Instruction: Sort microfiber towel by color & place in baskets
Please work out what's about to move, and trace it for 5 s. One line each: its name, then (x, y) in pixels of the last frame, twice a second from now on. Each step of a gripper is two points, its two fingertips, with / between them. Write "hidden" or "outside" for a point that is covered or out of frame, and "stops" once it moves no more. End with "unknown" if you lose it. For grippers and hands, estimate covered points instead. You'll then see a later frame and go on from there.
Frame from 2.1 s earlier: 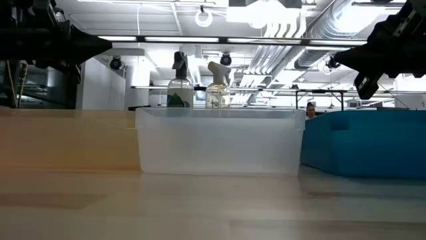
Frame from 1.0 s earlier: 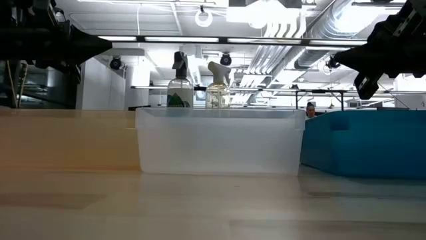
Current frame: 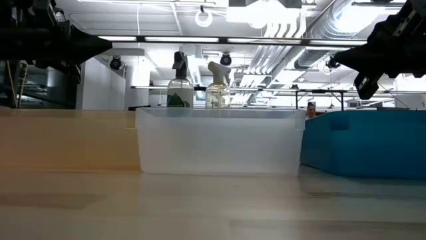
green microfiber towel: hidden hidden hidden hidden hidden hidden hidden hidden (123, 112) (163, 75) (228, 12)
robot's left gripper: (113, 46)/(113, 46) (113, 46)/(113, 46) (113, 46)/(113, 46) (113, 46)/(113, 46) (113, 45)/(113, 45) (123, 10)/(123, 7) (124, 95)/(130, 94) (126, 130)/(129, 131) (126, 127)/(126, 127) outside outside

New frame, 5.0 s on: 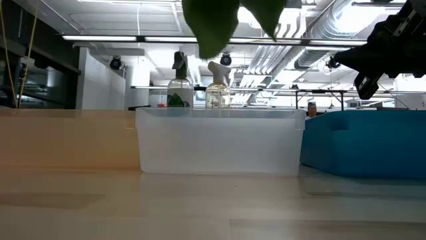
green microfiber towel: (228, 12) (228, 75) (246, 112) (238, 119) (232, 128) (234, 137) (234, 141) stops
robot's left gripper: outside outside (214, 63)/(214, 63) (176, 104)/(176, 104) (206, 79)/(206, 79) (216, 113)/(216, 113) (207, 89)/(206, 79) (119, 110)/(124, 109) (111, 138)/(122, 140) (109, 152)/(112, 153) (118, 69)/(118, 69)

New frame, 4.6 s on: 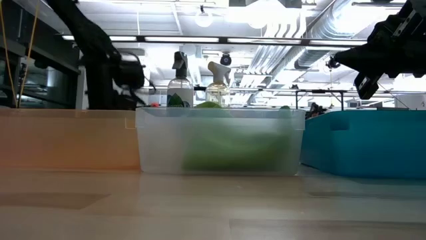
yellow microfiber towel: hidden hidden (65, 53) (64, 108) (75, 134) (78, 139) (80, 140) stops
robot's left gripper: (108, 146)/(109, 146) (115, 48)/(115, 48) (58, 14)/(58, 14) (85, 81)/(85, 81) (112, 117)/(112, 117) (106, 103)/(102, 101) (156, 39)/(153, 22) outside (173, 7)/outside (153, 26)/(157, 14) (141, 42)/(146, 31)
robot's right gripper: (336, 58)/(336, 58) (336, 58)/(336, 58) (336, 58)/(336, 58) (336, 58)/(336, 58) (336, 58)/(336, 58) (336, 58)/(336, 58) (336, 58)/(336, 58) (333, 55)/(333, 55) (337, 19)/(337, 19) (320, 70)/(320, 70) (335, 123)/(351, 124)

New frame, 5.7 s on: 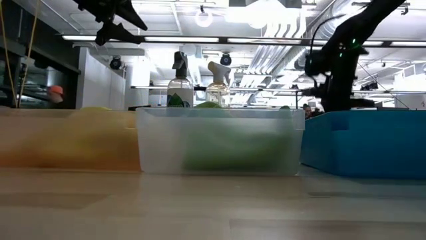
pink microfiber towel: hidden (329, 25) (369, 55) (391, 95) (389, 113) (391, 122) (393, 131) stops
robot's left gripper: (140, 42)/(146, 30) (149, 33)/(155, 20) (152, 38)/(158, 25) (152, 38)/(158, 25) (152, 38)/(157, 26) (152, 38)/(157, 26) (151, 38)/(157, 26) (151, 39)/(157, 26) (156, 26)/(160, 8) (162, 8)/outside (165, 7)/outside
robot's right gripper: (328, 129)/(329, 129) (317, 16)/(317, 16) outside (379, 54)/(379, 54) (376, 101)/(376, 101) (375, 113)/(375, 113) (387, 86)/(383, 93) (336, 93)/(354, 99) (321, 136)/(337, 136) (330, 143)/(331, 142) (319, 67)/(320, 67)

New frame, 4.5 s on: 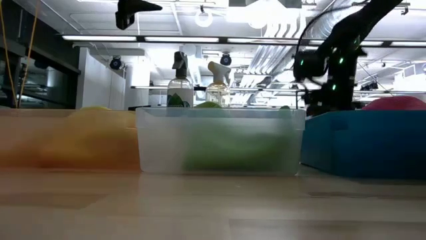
yellow microfiber towel: hidden (314, 91) (301, 78) (313, 93) (317, 113) (314, 108) (311, 133) (311, 133) (311, 133) (311, 133) (311, 120)
green microfiber towel: hidden (324, 111) (317, 99) (329, 112) hidden hidden hidden hidden hidden hidden hidden
robot's left gripper: (162, 8)/outside (165, 7)/outside (166, 7)/outside (169, 14)/outside (175, 26)/(179, 9) stops
robot's right gripper: (330, 143)/(331, 142) (319, 67)/(320, 67) (309, 44)/(310, 44) (312, 68)/(313, 68) (310, 90)/(314, 92) (305, 72)/(308, 74) (329, 92)/(335, 93) (345, 129)/(359, 136) (339, 138)/(353, 146) (343, 144)/(356, 152) (338, 134)/(338, 134)

